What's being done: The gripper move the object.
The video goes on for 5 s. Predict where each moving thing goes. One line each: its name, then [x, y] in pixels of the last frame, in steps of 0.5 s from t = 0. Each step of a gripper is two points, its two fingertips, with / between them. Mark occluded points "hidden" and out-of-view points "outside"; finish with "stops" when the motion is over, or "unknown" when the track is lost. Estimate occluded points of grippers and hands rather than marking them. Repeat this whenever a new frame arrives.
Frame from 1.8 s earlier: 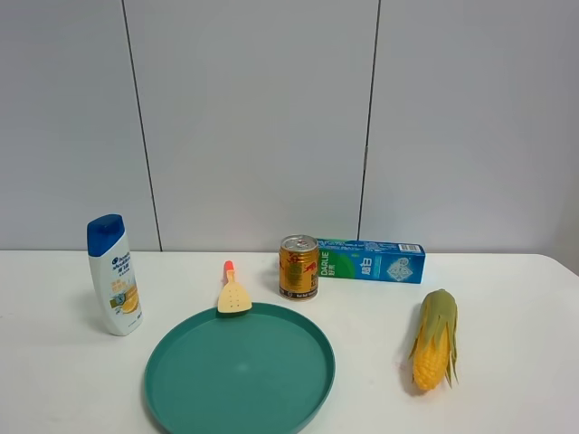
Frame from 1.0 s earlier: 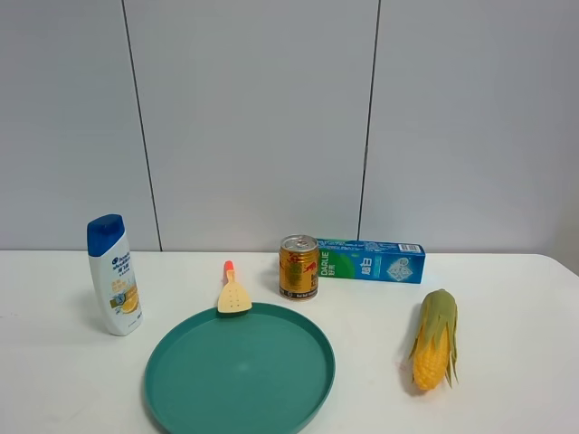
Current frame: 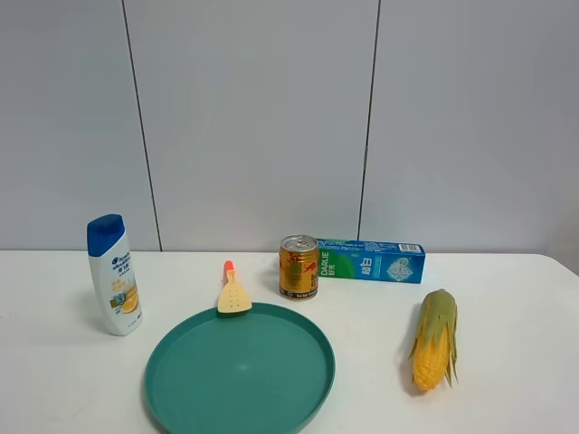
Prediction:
black robot gripper: outside outside outside [5, 22]/[76, 28] [102, 94]/[164, 105] [199, 166]/[252, 183] [274, 223]/[320, 244] [279, 234]/[324, 255] [284, 245]/[328, 266] [283, 261]/[327, 282] [283, 267]/[321, 285]

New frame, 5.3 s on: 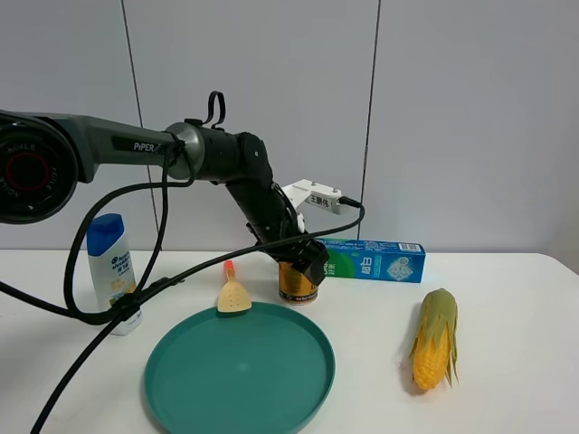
gold Red Bull can: [298, 271] [267, 184] [172, 140] [158, 188] [152, 220] [154, 232] [155, 242] stops
black robot gripper: [284, 269]/[318, 285] [252, 180]/[289, 196] [155, 136]/[194, 147] [142, 191]/[179, 194] [137, 222]/[172, 228] [139, 232]/[173, 240] [141, 240]/[174, 250] [139, 231]/[174, 241] [132, 208]/[170, 216] [118, 170]/[161, 176] [76, 69]/[128, 72]

